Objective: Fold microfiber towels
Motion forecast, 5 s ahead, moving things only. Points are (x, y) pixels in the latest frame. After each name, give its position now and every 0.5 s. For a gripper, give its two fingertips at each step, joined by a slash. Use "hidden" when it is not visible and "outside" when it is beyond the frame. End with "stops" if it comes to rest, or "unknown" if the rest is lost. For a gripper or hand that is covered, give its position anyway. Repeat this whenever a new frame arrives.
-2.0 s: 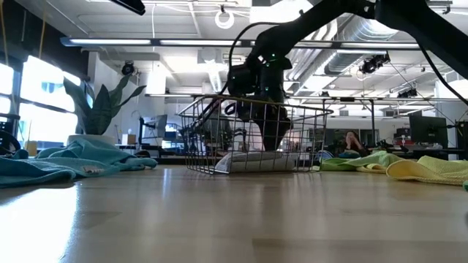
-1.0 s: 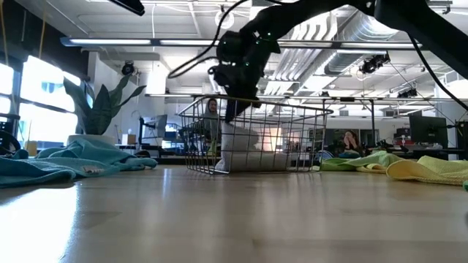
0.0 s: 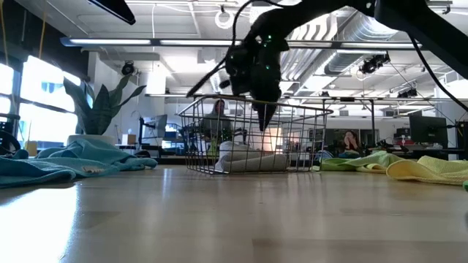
wire basket: (254, 137) (253, 137) (252, 137) (252, 137) (248, 136) (247, 136) (247, 136) (242, 136) (226, 136) (206, 137) (205, 138)
grey towel: (249, 159) (249, 159) (248, 159) (248, 159) (243, 157) (243, 159) (245, 161) (243, 161) (229, 160) (208, 159) (207, 159)
robot's left gripper: (135, 25)/(134, 22) (134, 26)/(133, 23) (127, 45)/(126, 45) (128, 46)/(127, 46) (132, 41)/(133, 41) (131, 43)/(132, 42) (130, 43)/(131, 43) (131, 43)/(132, 43) (129, 45)/(130, 44) stops
robot's right gripper: (264, 128)/(264, 131) (263, 137)/(259, 138) (266, 135)/(261, 137) (283, 136)/(278, 140) (277, 145)/(273, 143) (261, 120)/(259, 119) (271, 105)/(272, 107) (314, 117)/(316, 120) (245, 124)/(246, 129) (199, 113)/(205, 115) (185, 100)/(190, 102)

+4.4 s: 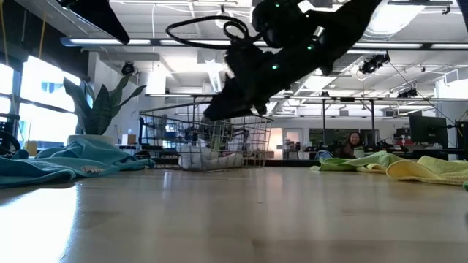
wire basket: (206, 137) (205, 138) (204, 138) (203, 138) (203, 138) (218, 139) (240, 140) (243, 140) (246, 140) stops
grey towel: (208, 159) (207, 159) (206, 159) (205, 159) (205, 159) (217, 159) (236, 160) (238, 160) stops
robot's right gripper: (205, 115)/(209, 118) (183, 95)/(188, 97) (203, 91)/(205, 96) (241, 99)/(240, 95) (245, 113)/(242, 110) (244, 122)/(242, 120) (254, 121)/(254, 121) (257, 119)/(256, 117) (299, 75)/(298, 78) (393, 134)/(394, 133) (400, 162)/(409, 158)

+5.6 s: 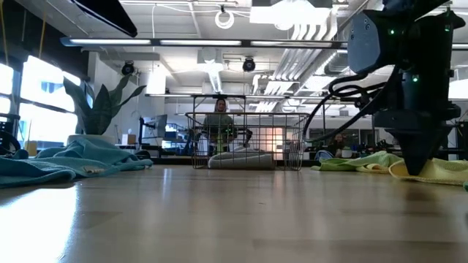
yellow towel: (431, 171) (356, 153) (281, 135) (250, 127) (247, 126) (244, 124) (242, 123) (241, 110) stops
light green towel: (361, 162) (361, 162) (360, 163) (360, 163) (360, 163) (360, 163) (360, 163) (354, 163) (349, 163) stops
robot's left gripper: (137, 37)/(137, 35) (145, 38)/(146, 35) (157, 66)/(158, 69) (213, 42)/(216, 41) (235, 68)/(240, 68) (202, 96)/(207, 96) (205, 96)/(205, 96) (207, 59)/(207, 58) (213, 52)/(213, 52) stops
robot's right gripper: (414, 174)/(420, 171) (332, 155)/(332, 155) (252, 62)/(252, 62) (250, 63)/(250, 63) (248, 59)/(248, 60) (248, 60)/(248, 60) (248, 57)/(248, 57) (255, 58)/(255, 72) (267, 108)/(270, 121) (274, 114)/(275, 123) (278, 102)/(271, 116)

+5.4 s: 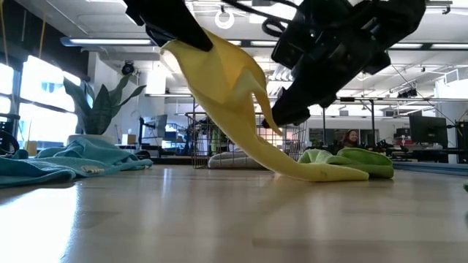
yellow towel: (241, 110) (240, 111) (237, 111) (233, 111) (229, 105) (239, 88) (240, 78) (226, 77) (214, 77) (208, 77) (201, 77)
light green towel: (348, 163) (348, 163) (348, 163) (348, 163) (345, 163) (331, 164) (319, 164) (314, 165) (310, 166) stops
robot's left gripper: (212, 52)/(212, 52) (211, 54)/(211, 54) (206, 56)/(206, 56) (201, 58)/(201, 58) (197, 56)/(197, 56) (179, 7)/(179, 7) outside outside outside outside outside
robot's right gripper: (271, 115)/(263, 126) (268, 111)/(257, 125) (261, 100)/(256, 114) (241, 72)/(238, 89) (238, 83)/(238, 84) (261, 45)/(261, 45) (285, 13)/(285, 13) outside (281, 2)/(281, 2) outside outside

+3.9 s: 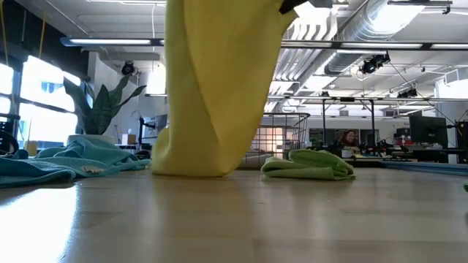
yellow towel: (216, 77) (209, 77) (203, 77) (202, 80) (226, 95) (213, 125) (185, 154) (177, 167) (172, 174) (165, 169) (161, 169)
robot's left gripper: outside outside outside outside outside outside (101, 116)/(101, 116) (109, 152)/(109, 152) (116, 154)/(116, 154) (125, 144)/(125, 144) (130, 142)/(130, 142)
robot's right gripper: (281, 13)/(281, 13) outside outside (319, 47)/(319, 47) outside (393, 51)/(393, 51) (291, 121)/(291, 121) (286, 164)/(286, 163) (292, 164)/(291, 164) (278, 158)/(278, 157) (271, 157)/(270, 157)

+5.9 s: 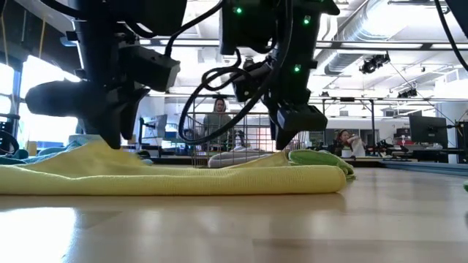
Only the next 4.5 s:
yellow towel: (161, 175) (161, 176) (161, 176) (152, 178) (150, 178) (150, 178) (150, 179) (150, 179) (150, 180) (154, 180)
robot's left gripper: (129, 141)/(119, 150) (99, 137)/(82, 146) (99, 154)/(78, 163) outside (26, 146)/outside (88, 151)/(63, 155) (115, 162)/(99, 166) (99, 183)/(81, 187) (95, 184)/(75, 188) (87, 186)/(65, 189)
robot's right gripper: (279, 148)/(275, 140) (306, 137)/(300, 132) (267, 119)/(264, 117) (269, 122)/(266, 119) (318, 129)/(311, 122) (371, 176)/(364, 170) (347, 131)/(350, 152) (351, 137)/(336, 148) (342, 191)/(315, 176) (341, 148)/(313, 132)

